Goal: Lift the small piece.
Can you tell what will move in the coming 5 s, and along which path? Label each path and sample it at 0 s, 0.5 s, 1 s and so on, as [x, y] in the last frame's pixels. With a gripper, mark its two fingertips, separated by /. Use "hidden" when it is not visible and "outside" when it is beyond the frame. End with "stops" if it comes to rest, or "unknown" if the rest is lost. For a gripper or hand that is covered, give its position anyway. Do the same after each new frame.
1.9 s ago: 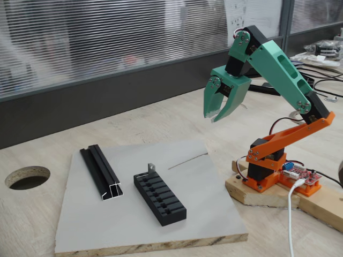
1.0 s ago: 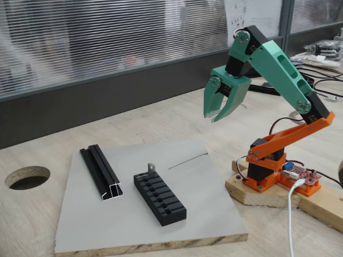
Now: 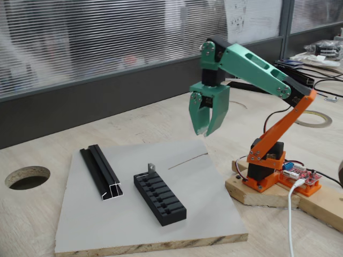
gripper: [209, 142]/[215, 139] [161, 148]/[165, 146] [154, 152]/[159, 149] [153, 152]/[159, 151] [153, 151]/[160, 151] [153, 152]/[159, 151] [152, 170]/[160, 170] [151, 170]/[159, 171] [150, 170]/[157, 169] [141, 168]/[159, 168] [144, 166]/[163, 166]

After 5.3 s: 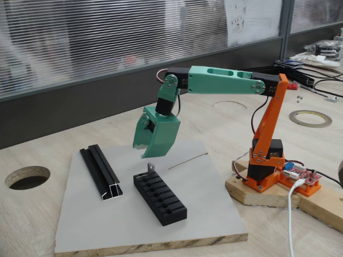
small metal bracket: [149, 171] [149, 171] [149, 171] [147, 173] [144, 175] stops
gripper: [144, 164]/[163, 164] [145, 168]/[164, 168] [147, 180]/[166, 178] [149, 186]/[168, 183] [145, 186]/[164, 183] [143, 182]/[160, 180] [135, 175]/[143, 175] [135, 175]/[143, 175] [138, 182]/[145, 182] [138, 182]/[145, 181] [138, 181]/[138, 181]

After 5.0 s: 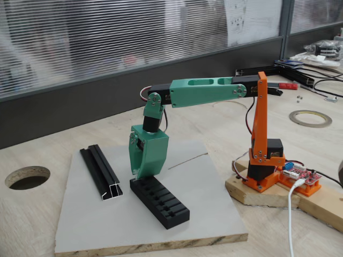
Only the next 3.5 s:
small metal bracket: [143, 176] [115, 145] [118, 142] [120, 128] [131, 119] [144, 118] [145, 115] [145, 115]
black slotted holder: [160, 202] [127, 181] [137, 181] stops
gripper: [138, 181]/[138, 181] [113, 146]/[113, 146] [117, 142]/[117, 142] [117, 128]/[117, 128] [138, 123]/[138, 123] [143, 116]/[143, 116] stops

